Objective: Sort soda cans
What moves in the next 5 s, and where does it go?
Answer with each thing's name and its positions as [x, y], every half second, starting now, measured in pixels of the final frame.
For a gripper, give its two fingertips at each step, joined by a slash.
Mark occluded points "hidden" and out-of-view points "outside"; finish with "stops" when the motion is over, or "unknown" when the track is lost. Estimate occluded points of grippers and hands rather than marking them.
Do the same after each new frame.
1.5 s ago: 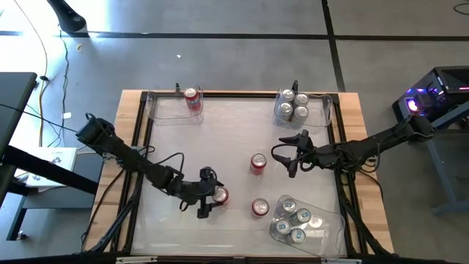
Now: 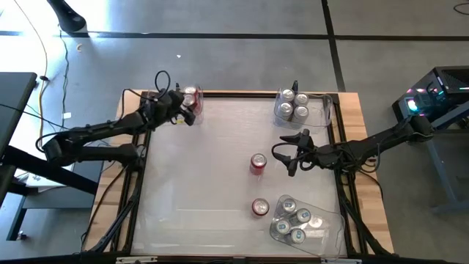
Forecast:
red soda can: [258, 164] [258, 164] [258, 164] [257, 164] [255, 165] [252, 166] [251, 162] [250, 158] [250, 157] stops
robot's left gripper: [186, 94]/[196, 102] [191, 101]/[201, 108] [192, 98]/[204, 108] [199, 99]/[209, 113] [229, 149]/[232, 169] [248, 154]/[251, 173] [226, 135]/[233, 151] [247, 148]/[254, 166] [244, 144]/[252, 160] [246, 146]/[253, 163] [241, 143]/[248, 159]
robot's right gripper: [273, 153]/[279, 138] [272, 152]/[279, 138] [273, 152]/[279, 138] [269, 164]/[274, 149] [262, 173]/[267, 159] [257, 186]/[259, 171] [259, 187]/[261, 171] [261, 178]/[266, 162] [266, 180]/[272, 164] [265, 173]/[272, 157] [256, 162]/[262, 148]

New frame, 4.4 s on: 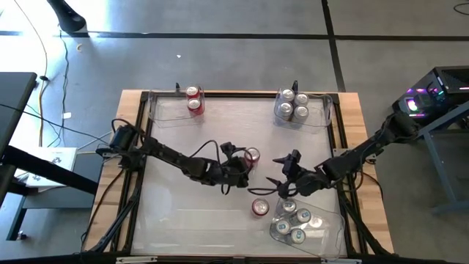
red soda can: [251, 158] [250, 155] [248, 150] [248, 149] [248, 148] [232, 136] [203, 117] [175, 97] [177, 92] [180, 95] [178, 103]
robot's left gripper: [246, 147]/[253, 164] [242, 144]/[249, 160] [231, 135]/[237, 150] [239, 141]/[248, 156] [246, 135]/[256, 149] [248, 134]/[256, 146] [224, 120]/[233, 132] [171, 86]/[184, 92] [172, 83]/[184, 87] [174, 84]/[187, 88] [174, 84]/[188, 89]
robot's right gripper: [266, 177]/[272, 161] [258, 162]/[265, 148] [252, 175]/[254, 160] [261, 181]/[266, 165] [263, 179]/[269, 163] [263, 179]/[269, 163] [263, 178]/[269, 162] [262, 176]/[269, 160] stops

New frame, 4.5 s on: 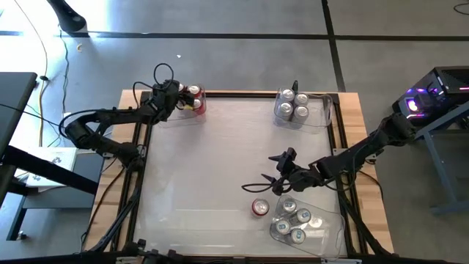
red soda can: [180, 95] [178, 103] [175, 109] [173, 112] [171, 114] [171, 113] [174, 114] [176, 115] stops
robot's left gripper: [174, 84]/[187, 88] [174, 84]/[188, 89] [168, 92]/[182, 101] [164, 106]/[175, 114] [161, 110]/[172, 117] [162, 108]/[171, 115] [165, 95]/[173, 101] [167, 95]/[172, 100] [171, 106]/[176, 114] [176, 109]/[179, 120] [176, 108]/[179, 119]

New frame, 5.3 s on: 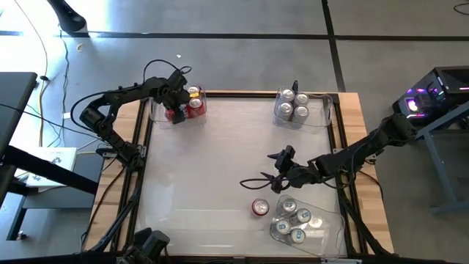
red soda can: [179, 113] [176, 109] [174, 109] [172, 111] [172, 111] [169, 103] [189, 119] [206, 136] [215, 160] [216, 171] [213, 172]
robot's left gripper: [174, 105]/[178, 116] [169, 103]/[175, 113] [167, 105]/[174, 113] [166, 107]/[174, 118] [167, 108]/[174, 118] [164, 99]/[172, 108] [176, 82]/[186, 91] [207, 136]/[211, 150] [218, 154]/[221, 168] [217, 167]/[219, 181] [216, 168]/[218, 182]
robot's right gripper: [261, 172]/[267, 157] [261, 172]/[267, 157] [261, 172]/[267, 157] [261, 172]/[267, 157] [261, 172]/[267, 157] [261, 172]/[267, 157] [260, 172]/[266, 157] [254, 172]/[259, 155] [238, 167]/[239, 149] [224, 174]/[225, 156] [212, 176]/[211, 160]

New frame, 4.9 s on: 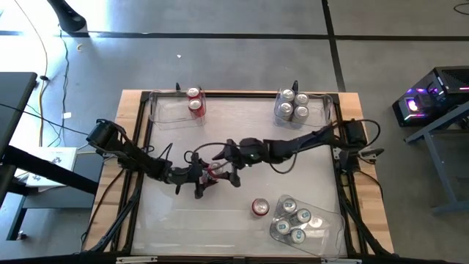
robot's left gripper: [216, 168]/[218, 182] [216, 168]/[218, 182] [216, 167]/[218, 181] [213, 170]/[214, 185] [204, 161]/[208, 176] [206, 161]/[211, 176] [209, 160]/[214, 176] [211, 160]/[216, 175] [205, 158]/[212, 172] [196, 151]/[204, 165] [216, 161]/[220, 176]
robot's right gripper: [213, 176]/[213, 160] [213, 176]/[212, 159] [213, 178]/[213, 164] [216, 176]/[216, 163] [218, 174]/[219, 160] [215, 175]/[216, 159] [216, 164]/[218, 147] [221, 159]/[226, 146] [224, 168]/[229, 154] [231, 183]/[234, 168] [250, 167]/[256, 153]

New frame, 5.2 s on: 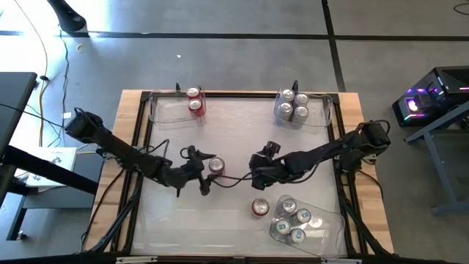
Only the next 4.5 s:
red soda can: [217, 168] hidden hidden [215, 166] [214, 163] [209, 151] [193, 114] [175, 91] [180, 98] [181, 99]
robot's left gripper: [217, 156]/[223, 172] [215, 150]/[225, 163] [211, 150]/[221, 162] [212, 151]/[221, 165] [207, 155]/[217, 167] [207, 149]/[215, 159] [182, 102]/[194, 110] [167, 89]/[178, 94] [174, 96]/[185, 100] [174, 96]/[187, 101]

